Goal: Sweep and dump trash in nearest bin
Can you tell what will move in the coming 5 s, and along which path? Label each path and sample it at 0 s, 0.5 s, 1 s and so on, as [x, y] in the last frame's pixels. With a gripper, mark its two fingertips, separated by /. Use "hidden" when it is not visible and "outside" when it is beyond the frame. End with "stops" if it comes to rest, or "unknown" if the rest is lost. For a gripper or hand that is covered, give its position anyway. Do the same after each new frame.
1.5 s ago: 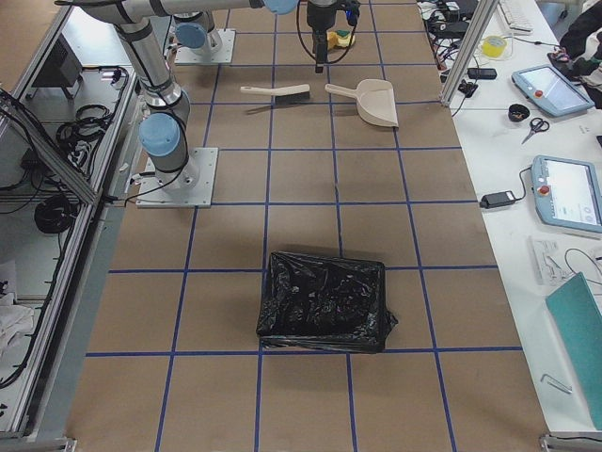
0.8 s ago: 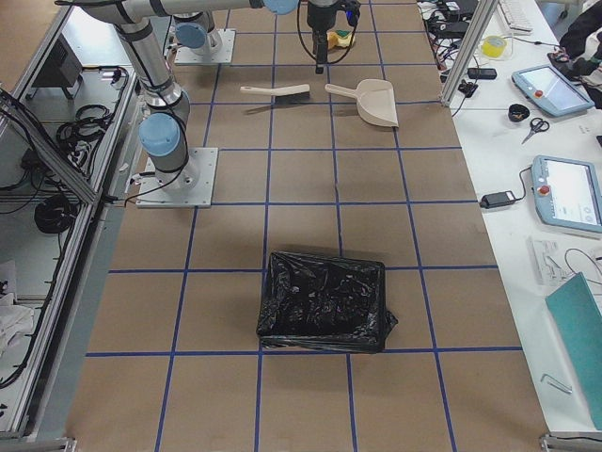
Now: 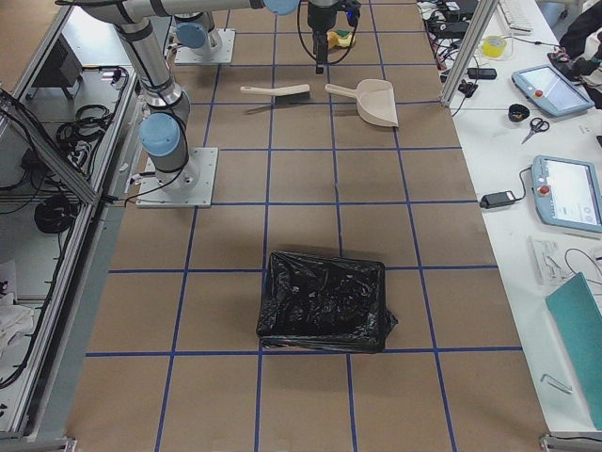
robot's left gripper: outside outside outside outside outside [367, 7]/[370, 20] [365, 32]/[369, 44] [356, 59]/[359, 73] [347, 77]/[348, 91] [338, 85]/[339, 99] [335, 89]/[336, 99]
robot's right gripper: [317, 54]/[320, 72] [318, 54]/[320, 72] [318, 54]/[320, 72] [317, 60]/[319, 78] [309, 60]/[311, 78] [288, 52]/[290, 70] [269, 59]/[271, 75] [259, 71]/[260, 86] [255, 79]/[257, 93] [259, 79]/[262, 92] [258, 87]/[260, 97]

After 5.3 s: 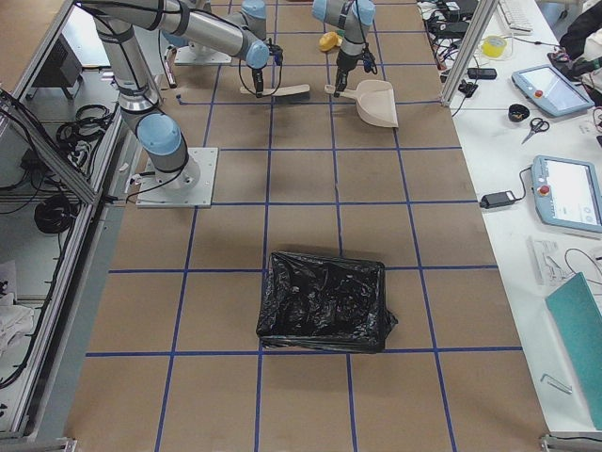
beige hand brush with black bristles: [279, 93] [279, 92] [287, 84] [295, 76] [306, 68] [320, 64] [335, 60] [345, 57] [343, 54] [341, 51] [339, 49]
beige dustpan: [372, 102] [383, 87] [380, 56] [374, 24] [366, 4] [357, 7] [348, 11] [342, 14] stops
robot's left gripper: [335, 92]/[335, 97] [344, 80]/[344, 85] [360, 34]/[358, 37] outside outside outside outside outside outside stops
robot's right gripper: [257, 90]/[259, 98] [258, 92]/[258, 96] [260, 90]/[260, 94] [268, 77]/[269, 80] [282, 66]/[283, 70] [301, 62]/[302, 66] [320, 59]/[321, 63] [323, 52]/[323, 56] [320, 49]/[320, 52] [319, 43]/[319, 47] [316, 46]/[316, 49]

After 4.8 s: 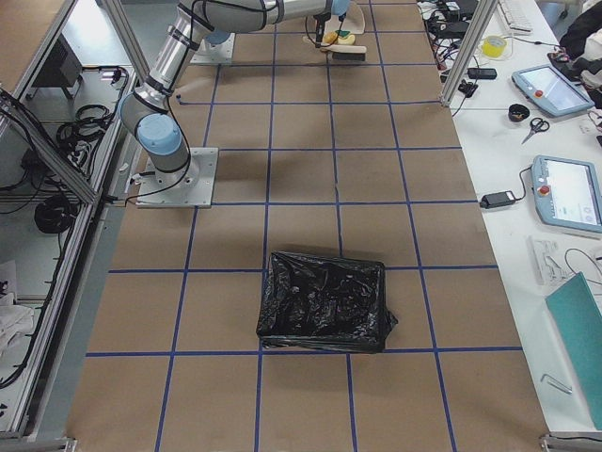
beige hand brush with black bristles: [340, 50] [338, 47] [336, 44] [336, 39] [337, 34] [338, 27] [338, 18] [338, 9] [334, 11] [324, 27] [319, 38]
green and yellow sponge: [343, 35] [343, 34] [342, 34] hidden hidden hidden hidden hidden [330, 20] stops
pale yellow curved scrap: [347, 40] [347, 39] [347, 38] hidden hidden hidden hidden hidden [337, 23] stops
robot's right gripper: [318, 44]/[318, 48] [313, 44]/[313, 48] [313, 37]/[312, 41] [312, 35]/[311, 39] [313, 26]/[312, 31] [313, 19]/[313, 24] [313, 15]/[312, 20] [313, 5]/[312, 10] outside/[305, 0] [299, 17]/[298, 21] [295, 25]/[292, 28]

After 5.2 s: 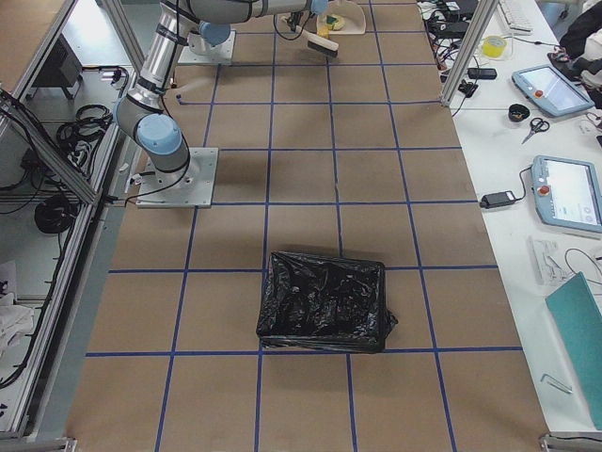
beige hand brush with black bristles: [318, 42] [320, 36] [323, 32] [326, 28] [327, 24] [325, 19] [325, 18] [325, 17] [332, 13] [338, 9] [343, 17]
orange-brown lump: [323, 32] [324, 30] [328, 27] [333, 23] [338, 20] [343, 19] [347, 21] [351, 24] [353, 23] [355, 23] [357, 18]
green and yellow sponge: [331, 20] [331, 20] hidden hidden hidden hidden hidden hidden hidden hidden [343, 13]
pale yellow curved scrap: [337, 24] [337, 24] [338, 24] [341, 24] [344, 25] [344, 26] [345, 23] [346, 21] [347, 21] [348, 21] [349, 16]
robot's right gripper: [296, 28]/[293, 32] [298, 22]/[295, 26] [301, 17]/[298, 21] [304, 11]/[301, 16] [306, 9]/[303, 13] [301, 7]/[299, 11] [298, 19]/[297, 23] [298, 14]/[298, 19] [300, 3]/[299, 8] outside [318, 11]/[316, 15]

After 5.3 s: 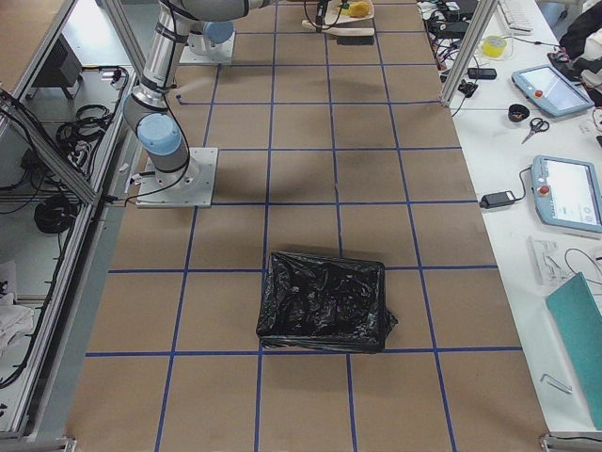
beige hand brush with black bristles: [344, 33] [323, 54] [305, 71] [294, 82] [285, 90] [280, 93] stops
robot's right gripper: [320, 29]/[318, 32] [301, 53]/[300, 56] [277, 65]/[277, 69] [268, 77]/[267, 81] [259, 88]/[259, 91] [257, 89]/[257, 93] [255, 90]/[255, 94] [254, 91]/[254, 94] [255, 90]/[255, 95] [259, 85]/[260, 96] [271, 60]/[271, 73]

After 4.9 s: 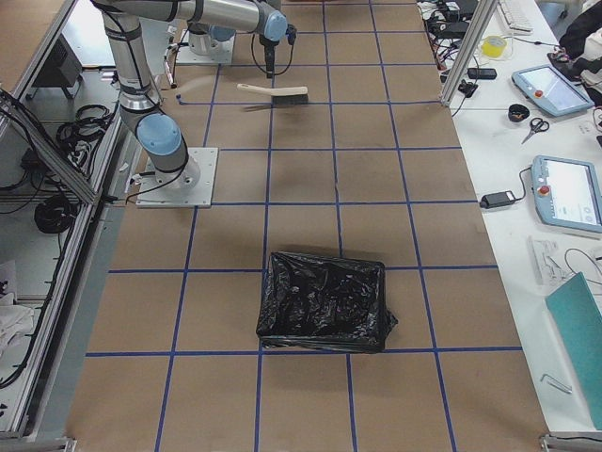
beige dustpan: hidden hidden hidden [384, 10] [379, 26] [371, 51] [364, 77] [360, 87] [358, 93] stops
robot's left gripper: outside outside outside outside [337, 14]/[334, 19] [331, 44]/[329, 48] [326, 64]/[325, 68] [322, 78]/[321, 82] [320, 82]/[319, 86] [320, 86]/[319, 91] [321, 86]/[320, 93]
robot's right gripper: [269, 65]/[269, 78] [285, 41]/[287, 56] [307, 47]/[310, 62] [329, 62]/[329, 79] [329, 57]/[331, 76] [325, 57]/[327, 77] stops

